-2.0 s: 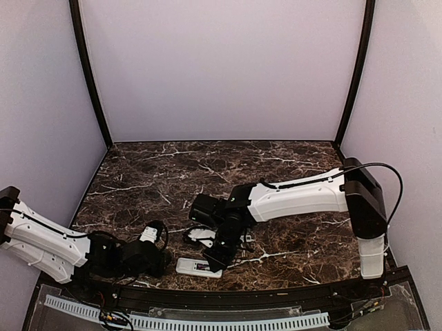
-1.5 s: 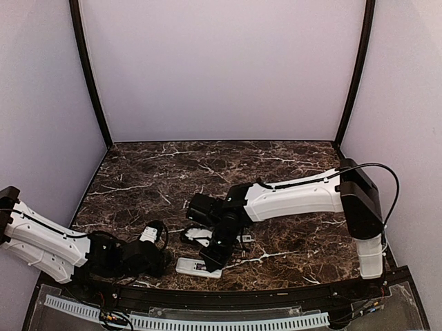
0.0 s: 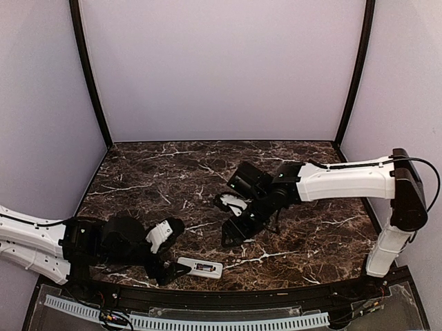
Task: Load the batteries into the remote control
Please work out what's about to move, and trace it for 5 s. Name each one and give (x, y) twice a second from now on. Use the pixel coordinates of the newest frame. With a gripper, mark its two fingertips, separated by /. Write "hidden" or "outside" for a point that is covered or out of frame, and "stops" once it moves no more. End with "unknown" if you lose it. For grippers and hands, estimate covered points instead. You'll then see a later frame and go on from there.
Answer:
white remote control: (200, 268) (200, 268) (200, 268) (200, 268) (202, 267) (226, 262) (231, 260) stops
robot's left gripper: (176, 243)/(191, 269) (190, 252)/(184, 281) (186, 255)/(178, 281) (187, 260)/(184, 276) (189, 262)/(188, 277) (211, 257)/(213, 271) (217, 255)/(220, 276) (213, 259)/(215, 278) (213, 259)/(216, 276) stops
robot's right gripper: (223, 245)/(237, 237) (234, 239)/(248, 231) (235, 241)/(248, 233) (235, 241)/(248, 233) (236, 240)/(250, 232) (247, 228)/(261, 223) (253, 229)/(266, 225) (256, 242)/(262, 242) (250, 250)/(254, 250) (248, 255)/(250, 255) (246, 256)/(246, 256)

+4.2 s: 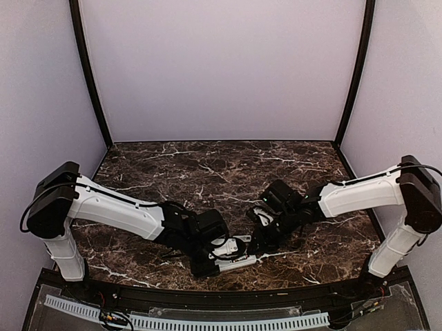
robot's left gripper: (213, 259)/(216, 276) (213, 260)/(216, 275) (213, 260)/(216, 274) (213, 260)/(216, 274) (213, 260)/(216, 274) (205, 256)/(209, 275) (203, 244)/(208, 264) (202, 244)/(207, 264) (206, 250)/(209, 266) (205, 250)/(208, 265) (200, 240)/(204, 255)
robot's right gripper: (248, 252)/(251, 252) (247, 256)/(248, 256) (246, 257)/(246, 257) (245, 257)/(245, 257) (245, 259)/(245, 259) (244, 259)/(245, 259) (242, 258)/(245, 257) (242, 257)/(245, 256) (234, 260)/(234, 260) (233, 259)/(233, 259) (239, 249)/(239, 249)

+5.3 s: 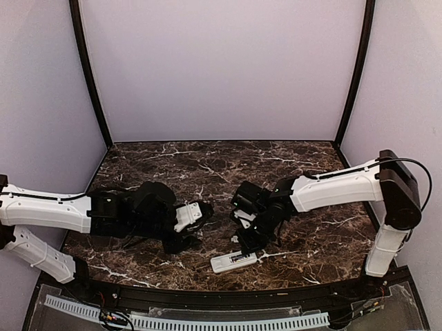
white battery cover: (242, 239) (242, 239) (244, 239) (246, 239) (247, 238) (245, 231) (239, 210) (231, 179) hidden hidden hidden
robot's left gripper: (195, 226)/(201, 243) (174, 195)/(190, 215) (174, 197)/(191, 217) (174, 197)/(190, 218) (174, 197)/(191, 218) (174, 197)/(191, 218) (175, 194)/(192, 210) (201, 191)/(219, 202) (221, 172)/(238, 180) (225, 167)/(236, 171) (229, 168)/(229, 168)
robot's right gripper: (244, 252)/(244, 252) (229, 235)/(238, 222) (236, 243)/(235, 229) (237, 238)/(237, 233) (238, 238)/(239, 234) (236, 232)/(237, 227) (228, 202)/(231, 198) (224, 167)/(229, 166) (224, 157)/(229, 156) stops

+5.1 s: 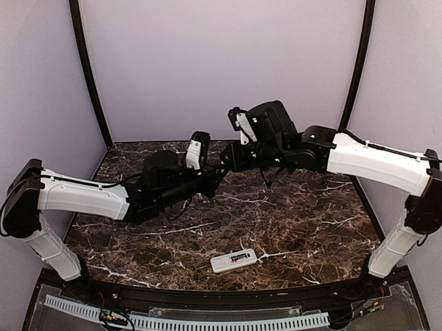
white battery cover: hidden (222, 173) (220, 189) (221, 191) (220, 194) (220, 196) (225, 204) (242, 224) (248, 241) (245, 248) (244, 253)
robot's left gripper: (229, 167)/(229, 167) (224, 180)/(224, 180) (223, 198)/(223, 198) (224, 199)/(224, 200) (223, 201)/(223, 202) (223, 204)/(223, 205) (219, 190)/(222, 210) (205, 215)/(210, 240) (210, 255)/(211, 281) (214, 260)/(216, 280) (214, 260)/(218, 278)
robot's right gripper: (221, 156)/(227, 155) (232, 177)/(239, 154) (224, 189)/(223, 178) (221, 198)/(221, 190) (221, 195)/(221, 193) (221, 196)/(221, 195) (225, 203)/(225, 203) (243, 208)/(244, 208) (254, 239)/(254, 239) (244, 244)/(244, 244) (242, 249)/(242, 249)

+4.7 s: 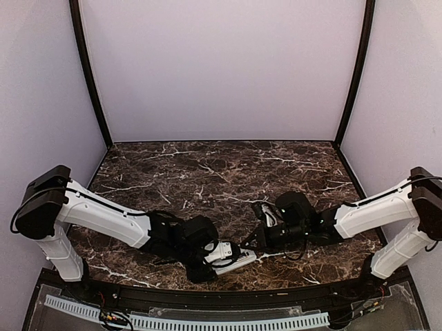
robot's left gripper: (213, 261)/(217, 279) (214, 260)/(218, 277) (214, 260)/(219, 277) (214, 260)/(219, 276) (215, 260)/(219, 276) (215, 260)/(219, 276) (215, 260)/(219, 276) (226, 251)/(231, 269) (234, 253)/(237, 264) (235, 255)/(237, 263) (235, 256)/(237, 262)
robot's right gripper: (241, 245)/(242, 245) (243, 251)/(243, 251) (241, 251)/(241, 251) (240, 248)/(240, 248) (241, 248)/(242, 248) (240, 250)/(241, 250) (240, 251)/(240, 251) (240, 252)/(240, 252) (240, 253)/(240, 253) (240, 254)/(241, 254) (240, 255)/(243, 255)

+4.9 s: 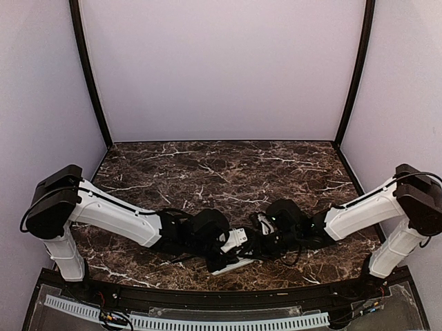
robot's left gripper: (235, 256)/(237, 262) (234, 258)/(235, 263) (232, 259)/(234, 263) (230, 259)/(232, 266) (221, 252)/(226, 269) (215, 253)/(219, 271) (219, 256)/(223, 273) (228, 253)/(232, 271) stops
robot's right gripper: (240, 255)/(243, 255) (240, 254)/(245, 255) (242, 252)/(250, 252) (248, 247)/(253, 247) (249, 248)/(252, 248) (246, 250)/(248, 250) (246, 249)/(247, 249) (248, 247)/(250, 247) (248, 251)/(248, 251) stops

